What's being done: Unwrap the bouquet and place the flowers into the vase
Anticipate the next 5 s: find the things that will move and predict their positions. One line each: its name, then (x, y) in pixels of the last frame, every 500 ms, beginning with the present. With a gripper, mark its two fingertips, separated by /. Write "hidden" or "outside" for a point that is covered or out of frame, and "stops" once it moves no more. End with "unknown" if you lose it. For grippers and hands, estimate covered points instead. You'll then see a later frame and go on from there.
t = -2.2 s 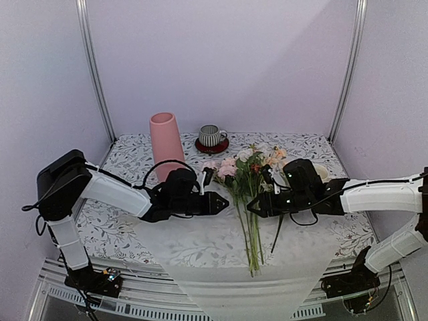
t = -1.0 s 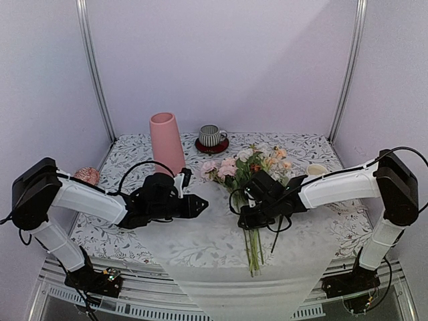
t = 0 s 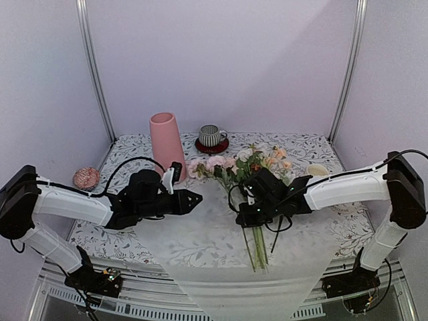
pink flower stem: (226, 198) (207, 167) (195, 149) (183, 151) (179, 154) (179, 154) (176, 151) (159, 124) (128, 69) (113, 42) (123, 54)
robot's left gripper: (195, 198)/(201, 197) (185, 191)/(191, 192) (189, 180)/(197, 185) (188, 168)/(193, 173) (195, 168)/(197, 171) (197, 169)/(198, 170) (197, 172)/(198, 172) (175, 140)/(176, 140) (138, 70)/(139, 70) (124, 46)/(125, 46) (135, 59)/(136, 59)
robot's right gripper: (237, 222)/(238, 221) (221, 204)/(221, 204) (213, 200)/(213, 199) (204, 207)/(205, 207) (201, 213)/(202, 212) (202, 211)/(202, 210) (202, 208)/(213, 198) (230, 178)/(253, 165) (239, 192)/(264, 176) stops

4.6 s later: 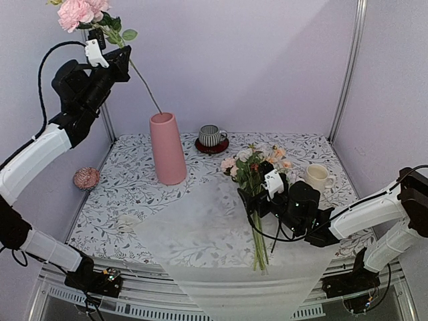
pink flower stem: (114, 41) (127, 59) (144, 86) (151, 103) (158, 102) stops
robot's left gripper: (126, 48)/(128, 48) (139, 70)/(141, 70) (152, 102)/(153, 102) (147, 114)/(163, 112) (143, 126)/(161, 123) (134, 145)/(149, 142) (143, 173)/(154, 172) (150, 169)/(159, 170) (154, 171)/(163, 172) (156, 173)/(165, 173) (157, 174)/(167, 174)
robot's right gripper: (239, 189)/(264, 174) (239, 189)/(264, 174) (239, 190)/(264, 175) (237, 190)/(262, 175) (234, 191)/(259, 176) (227, 186)/(253, 179) (244, 199)/(256, 197) (252, 209)/(261, 208) (261, 228)/(267, 227) (261, 230)/(267, 229) (261, 232)/(267, 231)

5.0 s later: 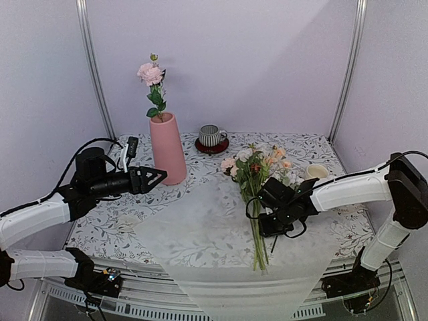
white flower stem: (253, 195) (250, 176) (247, 158) (236, 136) (213, 112) (188, 125) (182, 118) (150, 91) (129, 61) (109, 38) (105, 32)
robot's left gripper: (157, 174)/(167, 174) (158, 174)/(167, 174) (160, 174)/(169, 175) (189, 172)/(198, 175) (205, 148)/(211, 151) (203, 139)/(204, 141) (201, 140)/(201, 140) (172, 115)/(173, 115) (146, 84)/(146, 84) (132, 60)/(132, 60) (122, 48)/(123, 48)
robot's right gripper: (261, 233)/(267, 232) (260, 232)/(262, 232) (257, 211)/(258, 211) (256, 191)/(256, 191) (241, 194)/(241, 194) (224, 204)/(224, 203) (219, 206)/(229, 193) (235, 182)/(260, 170) (248, 186)/(274, 175) (246, 187)/(272, 175) (245, 186)/(270, 174)

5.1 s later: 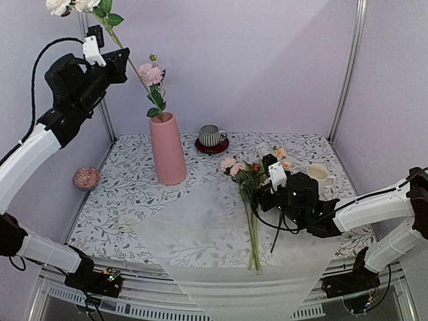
white flower stem: (105, 31) (133, 55) (153, 79) (156, 95) (147, 100) stops
robot's left gripper: (126, 51)/(127, 51) (153, 83)/(154, 83) (160, 101)/(162, 101) (158, 119)/(172, 120) (143, 130)/(162, 130) (132, 163)/(153, 160) (139, 188)/(160, 182) (139, 189)/(160, 181) (137, 184)/(157, 177) (137, 184)/(157, 177) (140, 187)/(159, 180)
robot's right gripper: (244, 185)/(270, 173) (242, 187)/(267, 174) (241, 188)/(266, 175) (240, 187)/(265, 175) (240, 188)/(265, 175) (242, 189)/(264, 183) (248, 202)/(257, 202) (248, 229)/(255, 229) (244, 232)/(251, 231) stops

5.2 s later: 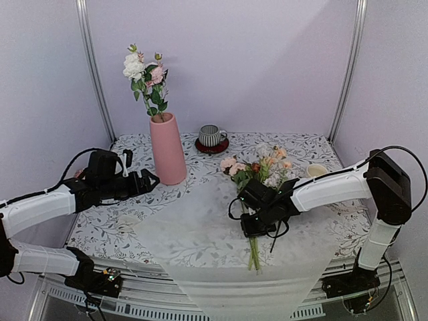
peach flower stem: (243, 199) (237, 182) (240, 143) (225, 117) (204, 129) (189, 138) (185, 139) (178, 129) (154, 100) (132, 72) (120, 58)
robot's left gripper: (141, 188)/(159, 181) (146, 184)/(161, 179) (161, 178)/(172, 177) (174, 172)/(182, 176) (187, 169)/(190, 176) (191, 164)/(193, 169) (196, 163)/(196, 164) (192, 162)/(192, 162) (159, 129)/(160, 129) (139, 94)/(139, 94) (130, 82)/(131, 82)
robot's right gripper: (245, 233)/(248, 233) (244, 216)/(245, 216) (246, 195)/(246, 195) (234, 186)/(234, 186) (219, 200)/(219, 200) (207, 210)/(207, 210) (204, 212)/(204, 212) (212, 201)/(221, 193) (235, 177)/(255, 167) (239, 178)/(265, 165) (243, 187)/(268, 175)

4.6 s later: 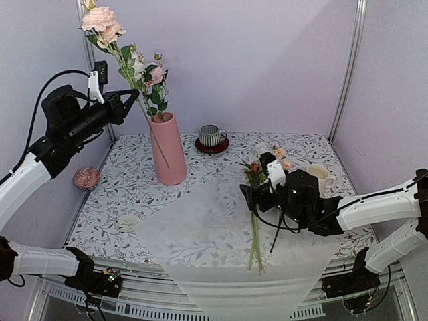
peach flower stem: (128, 67) (117, 55) (110, 43) (111, 36) (125, 43) (144, 58) (161, 79) (168, 97) stops
robot's left gripper: (136, 92)/(137, 92) (126, 76)/(127, 76) (120, 66)/(120, 66) (118, 51)/(118, 51) (132, 61)/(133, 61) (144, 75)/(144, 75) (156, 92)/(169, 95) (153, 104)/(168, 107) (142, 137)/(162, 141) (148, 155)/(166, 158) (149, 156)/(167, 159)
robot's right gripper: (241, 186)/(267, 173) (243, 187)/(268, 175) (242, 188)/(268, 176) (242, 188)/(268, 176) (242, 189)/(268, 176) (239, 188)/(264, 176) (237, 190)/(262, 177) (237, 191)/(262, 178) (243, 177)/(263, 174) (247, 203)/(255, 203) (249, 218)/(253, 218)

